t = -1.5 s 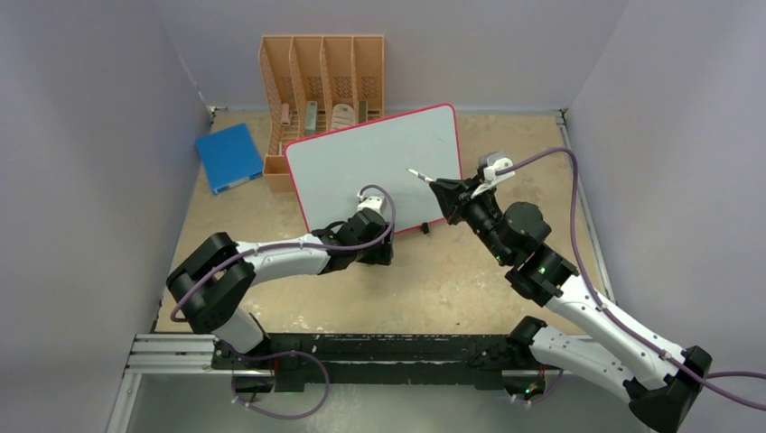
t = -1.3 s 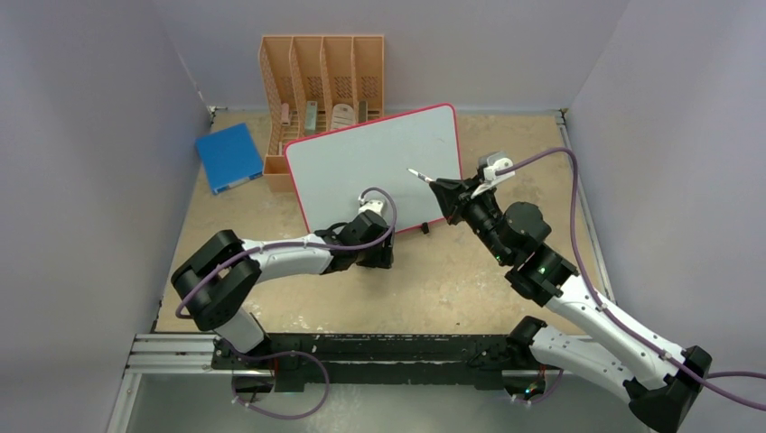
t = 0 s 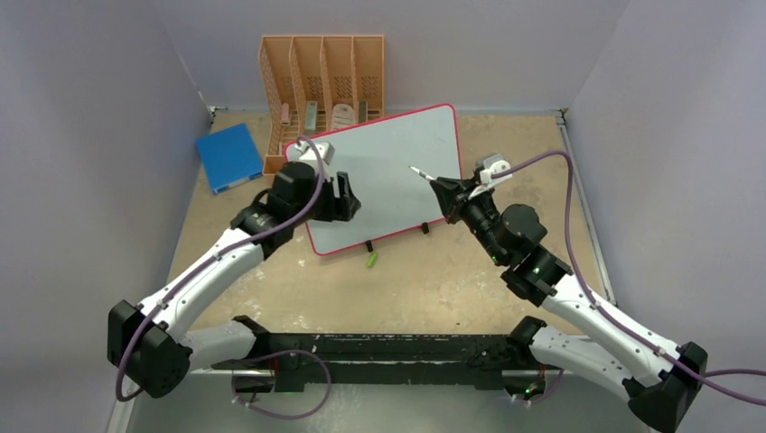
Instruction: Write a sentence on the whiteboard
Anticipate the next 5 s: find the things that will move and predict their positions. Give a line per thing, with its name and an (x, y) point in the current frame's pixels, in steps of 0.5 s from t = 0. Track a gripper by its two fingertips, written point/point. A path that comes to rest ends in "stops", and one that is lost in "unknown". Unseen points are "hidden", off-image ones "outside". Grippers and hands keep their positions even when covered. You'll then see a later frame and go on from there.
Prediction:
white marker pen: (427, 177) (416, 178) (406, 178) (397, 178) (387, 176) (357, 184) (350, 180) (343, 179) (341, 182) (338, 175) (336, 175)
robot's left gripper: (334, 201)/(358, 203) (286, 174)/(303, 172) (286, 175)/(295, 173) (297, 173)/(299, 174) (300, 178)/(300, 179) (306, 182)/(306, 183) stops
robot's right gripper: (434, 178)/(436, 177) (420, 179)/(423, 177) (408, 178)/(410, 177) (401, 178)/(404, 176) (389, 176)/(392, 174) (356, 190)/(358, 188) (352, 181)/(354, 178) (344, 179)/(347, 177) (343, 182)/(345, 180) (341, 175)/(344, 173) (336, 178)/(338, 175)

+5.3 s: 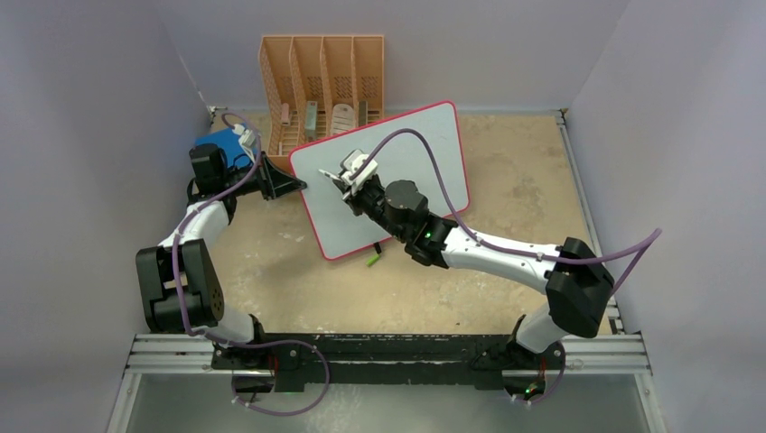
white marker pen: (334, 178) (330, 184) (327, 183) (328, 186) (328, 188) (328, 189) (328, 192) (327, 198) (328, 204) stops
robot's right gripper: (334, 178)/(336, 176) (330, 183)/(332, 181) (327, 182)/(330, 180) (326, 186)/(328, 184) (327, 187)/(329, 184) (328, 188)/(330, 185) (327, 190)/(329, 187) (327, 196)/(329, 193) (327, 203)/(329, 201) stops

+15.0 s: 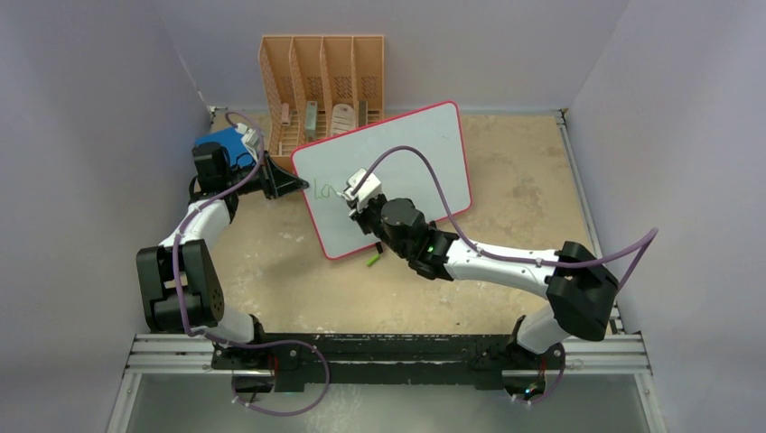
robot's right gripper: (349, 198)/(352, 196) (350, 198)/(353, 196) (352, 196)/(354, 194) (352, 190)/(355, 188) (356, 184)/(359, 182) (358, 189)/(360, 187) (357, 190)/(359, 188) (356, 191)/(358, 189) (358, 190)/(360, 188) stops

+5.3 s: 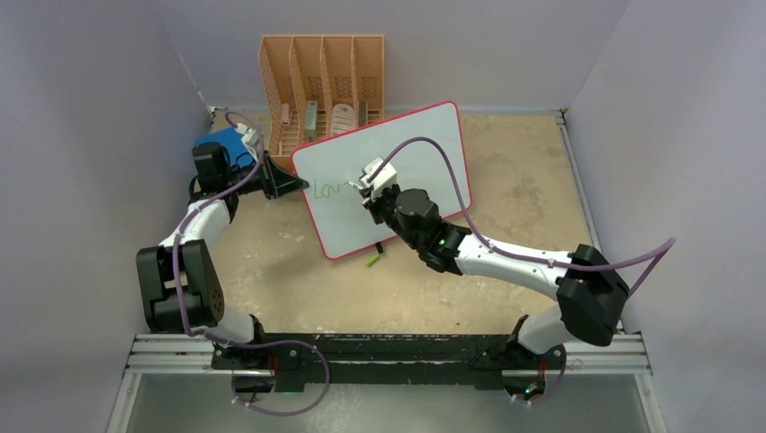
white marker pen: (360, 189) (360, 187) (359, 186) (356, 188) (356, 189) (356, 191) (359, 193) (362, 193) (366, 192) (375, 187) (381, 183)
robot's right gripper: (362, 187)/(365, 185) (362, 186)/(364, 184) (360, 183)/(362, 181) (356, 186)/(358, 184) (356, 188)/(358, 186) (357, 190)/(359, 188) (360, 193)/(362, 191) (363, 192)/(365, 190) (366, 191)/(368, 189) (370, 184)/(372, 182) (381, 179)/(383, 177)

